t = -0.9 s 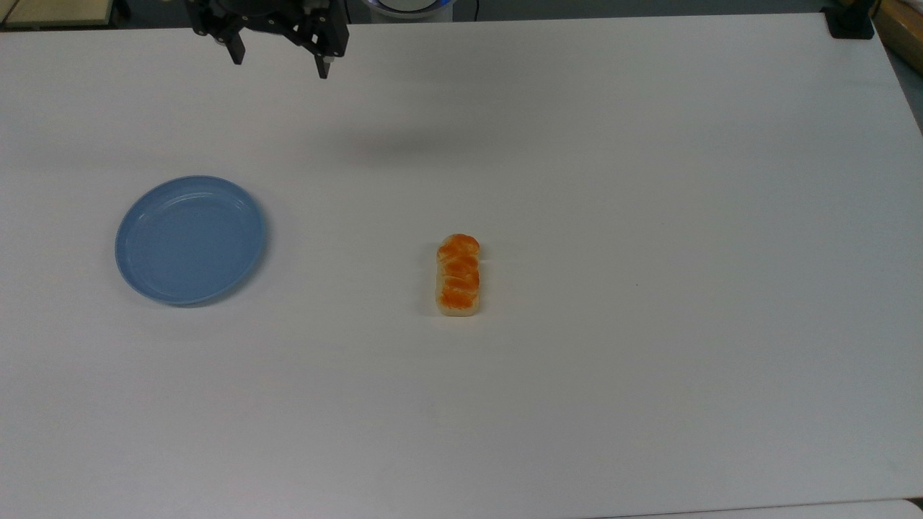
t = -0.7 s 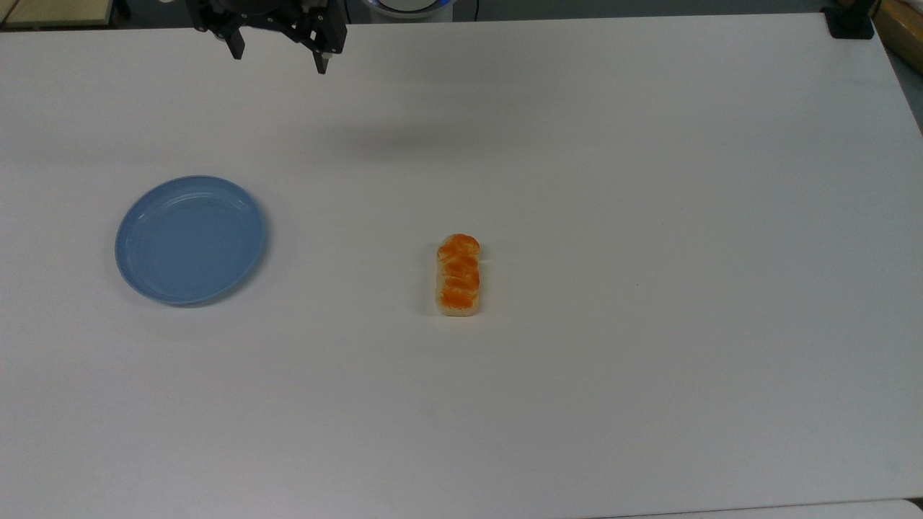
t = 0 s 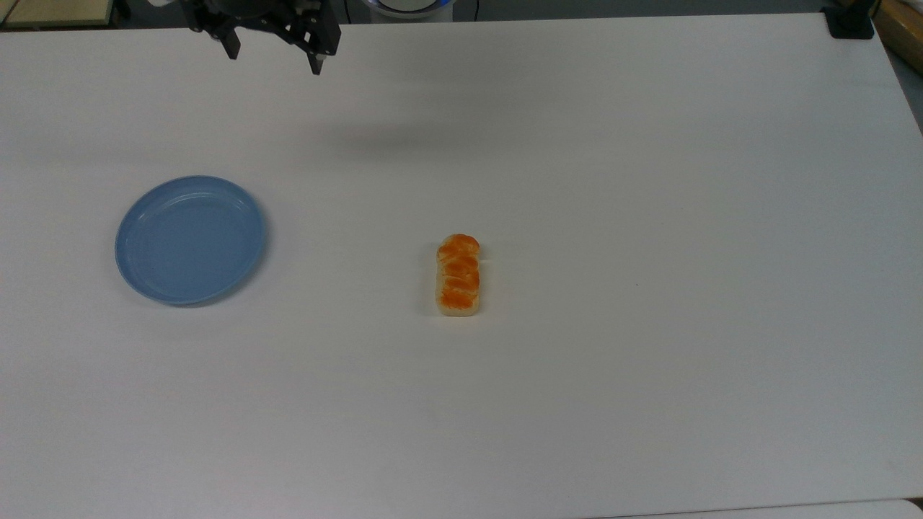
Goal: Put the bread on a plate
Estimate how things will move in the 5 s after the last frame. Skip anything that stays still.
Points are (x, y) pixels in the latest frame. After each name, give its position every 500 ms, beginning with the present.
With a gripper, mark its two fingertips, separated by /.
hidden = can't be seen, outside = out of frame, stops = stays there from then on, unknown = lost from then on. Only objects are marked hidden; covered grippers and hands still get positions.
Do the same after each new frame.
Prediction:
golden bread loaf: (459, 274) (459, 274) (459, 274) (459, 274) (453, 264) (355, 188) (211, 168) (176, 212) (200, 238) stops
gripper: (240, 56)/(315, 71) (314, 158)/(385, 173) (418, 225)/(485, 238) (431, 262)/(493, 275) (451, 287)/(491, 298) (375, 194)/(404, 199) (174, 158)/(205, 167) (163, 226)/(193, 236) (152, 225)/(212, 246) (171, 167)/(237, 187) (279, 115)/(351, 132)

